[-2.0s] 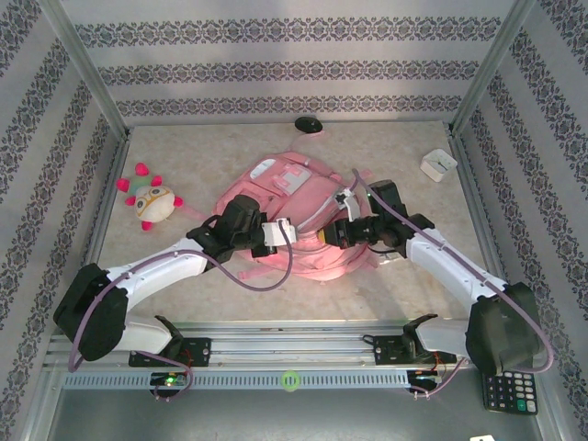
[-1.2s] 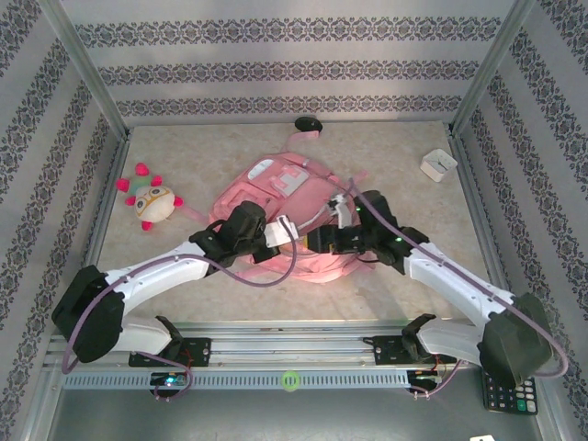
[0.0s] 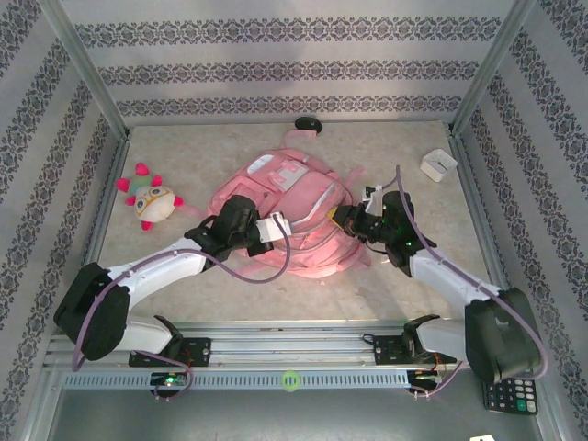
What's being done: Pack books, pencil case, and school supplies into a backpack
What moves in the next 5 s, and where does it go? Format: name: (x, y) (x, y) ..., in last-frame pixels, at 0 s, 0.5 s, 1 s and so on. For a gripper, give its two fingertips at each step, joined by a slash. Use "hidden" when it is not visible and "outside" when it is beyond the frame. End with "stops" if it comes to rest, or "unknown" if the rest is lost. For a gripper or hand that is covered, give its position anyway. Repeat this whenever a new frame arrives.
pink backpack: (288, 214) (295, 214) (295, 214) (295, 214) (294, 213) (294, 213) (296, 213) (286, 218) (276, 222) stops
robot's left gripper: (280, 228)/(280, 229) (269, 213)/(282, 229) (287, 247)/(304, 257) (295, 246)/(306, 250) (308, 254)/(308, 254) (288, 246)/(288, 246) (254, 236)/(259, 237) (254, 216)/(274, 230) (219, 217)/(242, 219) (215, 215)/(239, 217) (223, 215)/(247, 218)
robot's right gripper: (330, 214)/(330, 214) (329, 216)/(329, 216) (327, 216)/(327, 216) (327, 215)/(327, 215) (315, 217)/(321, 224) (323, 217)/(324, 217) (319, 215)/(319, 215) (289, 221)/(290, 221) (250, 222)/(253, 224) (261, 255)/(273, 259) (362, 233)/(379, 243)

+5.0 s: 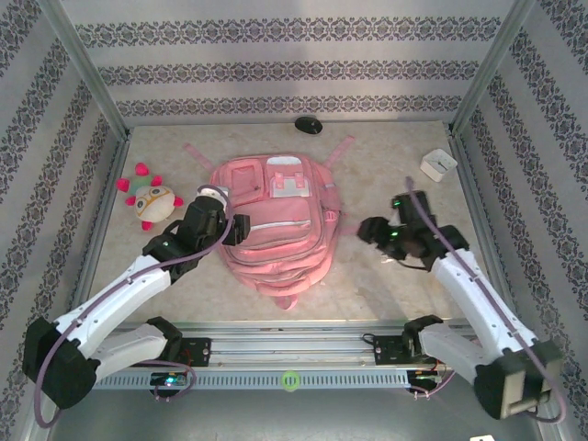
small clear plastic stationery case: (396, 253) (396, 253) (395, 249) (393, 246) (389, 246) (370, 237) (365, 233) (337, 237) (296, 249) (278, 248) (276, 238)
robot's left gripper: (223, 215)/(246, 218) (230, 214)/(253, 218) (231, 214)/(253, 218) (232, 216)/(255, 220) (240, 213)/(260, 222) (267, 230)/(278, 254) (269, 224)/(276, 237) (274, 218)/(275, 219) stops
robot's right gripper: (360, 234)/(377, 243) (387, 242)/(406, 256) (387, 233)/(405, 244) (385, 242)/(404, 246) (386, 244)/(397, 246) (373, 223)/(383, 226) (369, 220)/(378, 223) (334, 232)/(341, 223) (295, 266)/(292, 253) (282, 250)/(277, 241) (282, 238)/(277, 228)

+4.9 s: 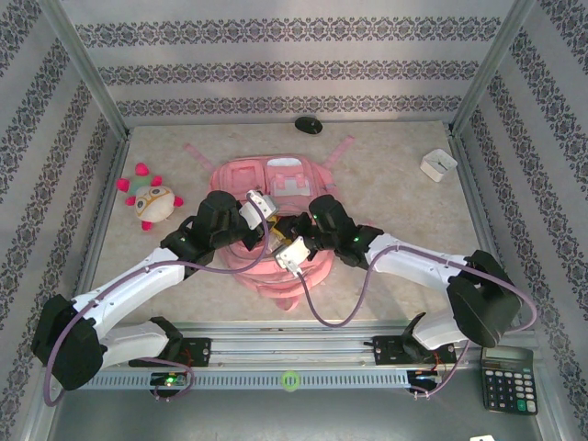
robot's left gripper: (276, 216)/(277, 217) (275, 213)/(275, 214) (275, 212)/(275, 214) (272, 212)/(274, 213) (270, 211)/(274, 214) (246, 208)/(264, 216) (237, 229)/(263, 238) (237, 237)/(263, 245) (220, 234)/(243, 234) (217, 240)/(238, 235) (210, 235)/(231, 231)
robot's right gripper: (282, 239)/(277, 230) (282, 239)/(276, 223) (285, 238)/(283, 223) (283, 251)/(291, 237) (274, 235)/(284, 235) (293, 233)/(305, 231) (311, 232)/(329, 234) (319, 242)/(335, 244) (285, 260)/(297, 243) (283, 258)/(282, 240) (288, 228)/(288, 228)

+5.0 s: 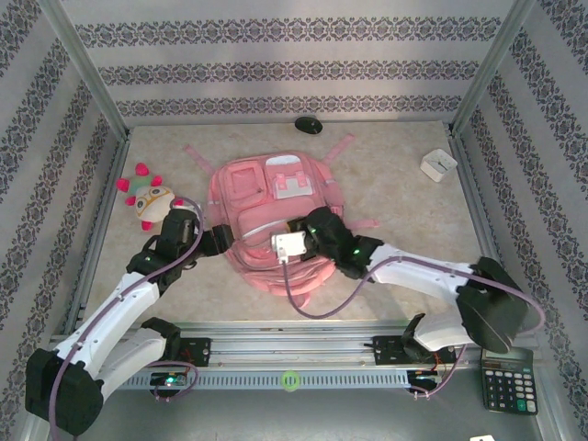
pink backpack: (277, 221) (292, 226) (291, 226) (291, 226) (290, 225) (291, 225) (290, 221) (289, 217) stops
robot's left gripper: (211, 235)/(231, 231) (237, 231)/(250, 246) (253, 246)/(260, 265) (259, 251)/(262, 260) (262, 257)/(262, 257) (268, 264)/(268, 264) (289, 276)/(291, 284) (276, 247)/(279, 268) (287, 243)/(285, 262) (292, 252)/(292, 252) (295, 250)/(295, 250)
robot's right gripper: (289, 228)/(289, 227) (307, 231)/(308, 215) (310, 234)/(326, 221) (334, 239)/(353, 239) (329, 272)/(341, 277) (324, 268)/(330, 271) (329, 255)/(335, 259) (346, 225)/(357, 230) (328, 250)/(342, 247) (329, 251)/(342, 244) (320, 271)/(329, 259)

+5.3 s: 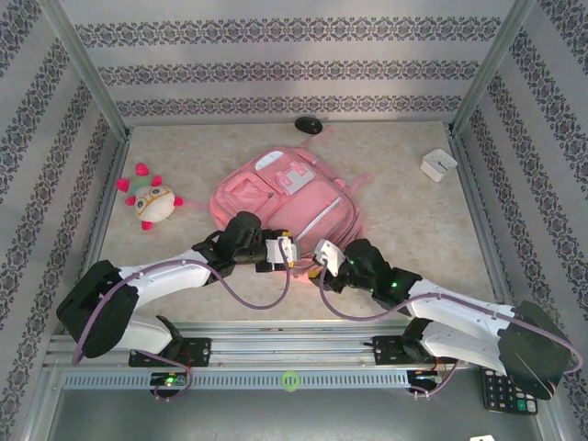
robot's left gripper: (294, 241)/(295, 258) (293, 241)/(291, 262) (297, 247)/(297, 248) (297, 246)/(297, 247) (296, 244)/(296, 246) (295, 244)/(295, 245) (295, 242)/(295, 244) (293, 241)/(294, 242) (290, 237)/(290, 238) (280, 222)/(286, 241) (233, 216)/(254, 215)
robot's right gripper: (310, 272)/(318, 258) (308, 265)/(317, 251) (313, 268)/(321, 255) (309, 267)/(317, 255) (301, 262)/(309, 251) (298, 258)/(308, 248) (304, 248)/(305, 247) (302, 248)/(303, 247) (318, 243)/(318, 242) (320, 243)/(320, 243) (315, 250)/(315, 250)

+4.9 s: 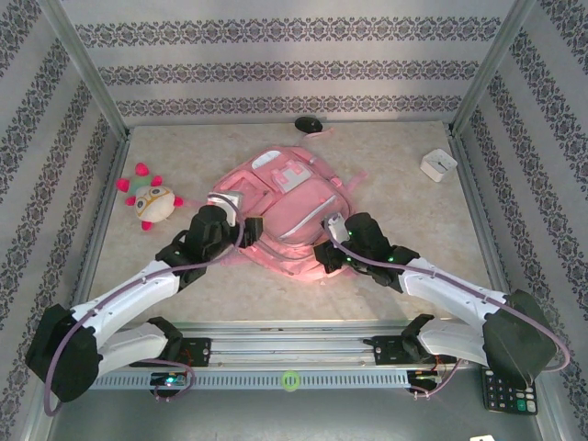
pink backpack: (287, 213) (288, 214) (301, 218) (304, 220) (302, 220) (302, 220) (302, 220) (302, 220) (303, 220) (304, 217) (305, 215)
robot's left gripper: (240, 213)/(261, 218) (236, 223)/(250, 217) (248, 197)/(263, 191) (265, 220)/(274, 240) (284, 244)/(285, 259) (285, 246)/(285, 250) (285, 247)/(285, 250) (285, 237)/(287, 254) (304, 233)/(307, 256) (291, 240)/(291, 244) (300, 235)/(302, 258)
robot's right gripper: (314, 249)/(314, 249) (307, 259)/(307, 259) (286, 264)/(287, 264) (289, 261)/(289, 261) (290, 261)/(290, 261) (315, 255)/(315, 255) (312, 262)/(317, 260) (315, 259)/(316, 259) (316, 258)/(316, 258) (334, 251)/(334, 251) (324, 260)/(325, 259)

